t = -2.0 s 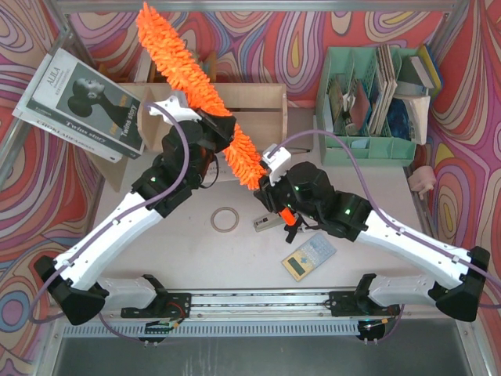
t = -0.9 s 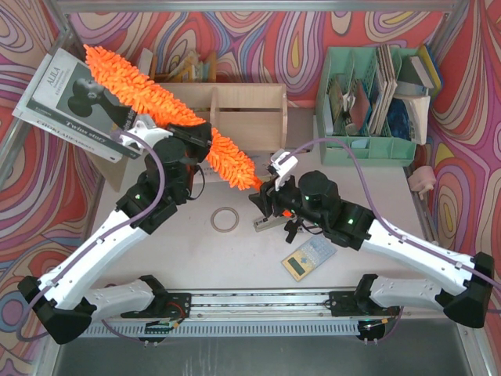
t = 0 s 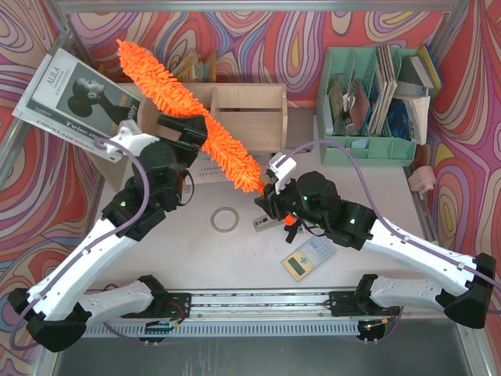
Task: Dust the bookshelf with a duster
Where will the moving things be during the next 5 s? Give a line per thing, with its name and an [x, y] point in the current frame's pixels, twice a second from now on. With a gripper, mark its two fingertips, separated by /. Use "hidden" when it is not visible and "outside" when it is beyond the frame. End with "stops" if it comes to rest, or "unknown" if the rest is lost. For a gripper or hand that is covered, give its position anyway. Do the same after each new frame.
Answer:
orange fluffy duster: [201, 128] [211, 133] [207, 177] [196, 186] [181, 192] [176, 196] [176, 196] [177, 198] [170, 198] [184, 201] [204, 197]
robot's left gripper: [186, 139]/[199, 116] [136, 167]/[155, 148] [125, 201]/[147, 182] [133, 216]/[156, 199] [142, 218]/[167, 204] [134, 222]/[159, 207] stops
robot's right gripper: [255, 200]/[261, 195] [255, 209]/[261, 204] [243, 244]/[250, 240] [221, 260]/[229, 257] [191, 267]/[200, 266] [209, 271]/[218, 270] [184, 272]/[192, 271] [197, 272]/[205, 271] [182, 277]/[190, 275] [188, 279]/[197, 277] [206, 271]/[214, 271]

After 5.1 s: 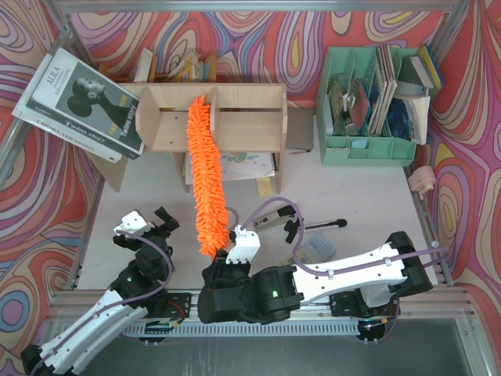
orange fluffy duster: [209, 195] [207, 196] [182, 200] [204, 196] [197, 197] [205, 194] [213, 191] [222, 191] [230, 196] [235, 196] [229, 195]
robot's right gripper: [206, 272]/[214, 272] [206, 271]/[214, 270] [191, 275]/[199, 273] [203, 272]/[212, 271] [202, 286]/[211, 283] [226, 274]/[234, 275] [214, 272]/[222, 272] [212, 271]/[220, 271] [220, 270]/[228, 271] [230, 264]/[237, 266] [213, 271]/[221, 272]

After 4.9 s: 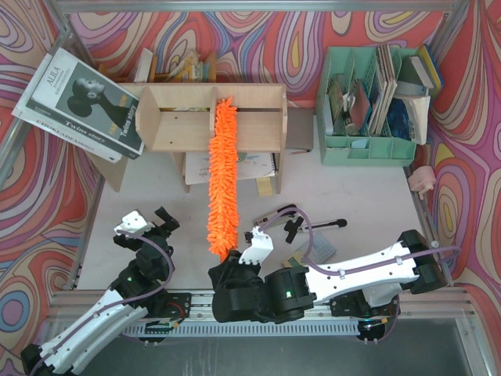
orange fluffy duster: [223, 195] [250, 194] [262, 192] [265, 193] [248, 189] [248, 189] [231, 190] [237, 190] [237, 191] [236, 187] [237, 181]
robot's right gripper: [212, 271]/[219, 272] [234, 264]/[241, 266] [241, 262]/[248, 265] [247, 263]/[254, 265] [234, 265]/[241, 266] [231, 264]/[239, 265] [223, 270]/[231, 269] [237, 265]/[244, 266] [220, 270]/[227, 270] [234, 265]/[242, 266] [231, 265]/[239, 265]

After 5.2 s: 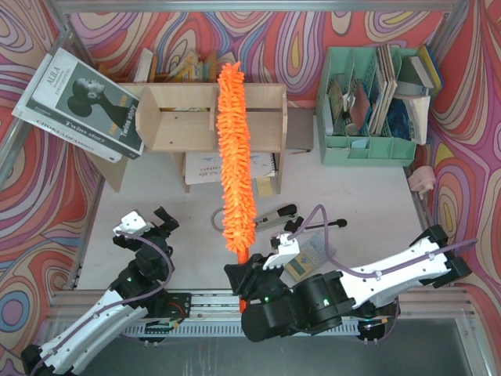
orange fluffy duster: [237, 179] [226, 202] [214, 226] [222, 228] [225, 216] [209, 195] [221, 194] [220, 195] [243, 193] [219, 195] [250, 191]
robot's right gripper: [228, 267]/[235, 266] [223, 285]/[232, 282] [248, 302]/[256, 297] [265, 306]/[272, 302] [253, 289]/[261, 286] [219, 270]/[226, 268] [236, 265]/[244, 264] [221, 269]/[228, 267] [243, 265]/[251, 265] [224, 269]/[231, 267] [242, 262]/[250, 262]

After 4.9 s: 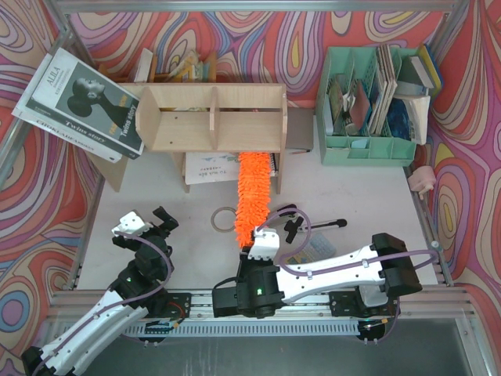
orange fluffy duster: [254, 190] [256, 192] [264, 191] [258, 190] [252, 190] [221, 193] [206, 194] [209, 194] [221, 193] [215, 194] [232, 192]
robot's right gripper: [244, 262]/[252, 263] [225, 268]/[233, 266] [257, 261]/[264, 263] [260, 263]/[267, 264] [251, 260]/[258, 262] [224, 266]/[232, 265] [233, 264]/[241, 263] [221, 266]/[228, 264] [236, 264]/[244, 263] [223, 267]/[231, 265] [233, 264]/[241, 263]

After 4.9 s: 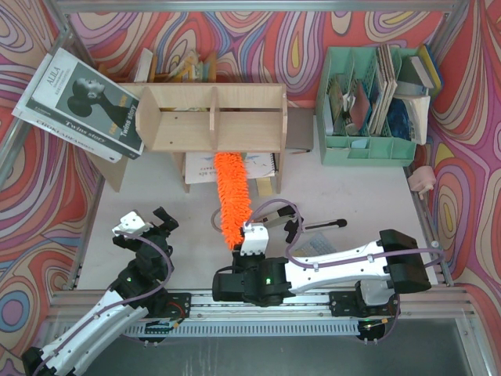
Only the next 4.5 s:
orange fluffy duster: [233, 192] [222, 193] [209, 195] [224, 193] [222, 208] [223, 232] [225, 244] [227, 249] [249, 233] [266, 220]
robot's right gripper: [236, 264]/[243, 263] [231, 265]/[239, 264] [225, 266]/[232, 264] [235, 264]/[243, 263] [249, 279]/[257, 275] [260, 299]/[267, 294] [268, 308]/[275, 303] [268, 311]/[274, 305] [273, 292]/[280, 288] [274, 281]/[281, 280]

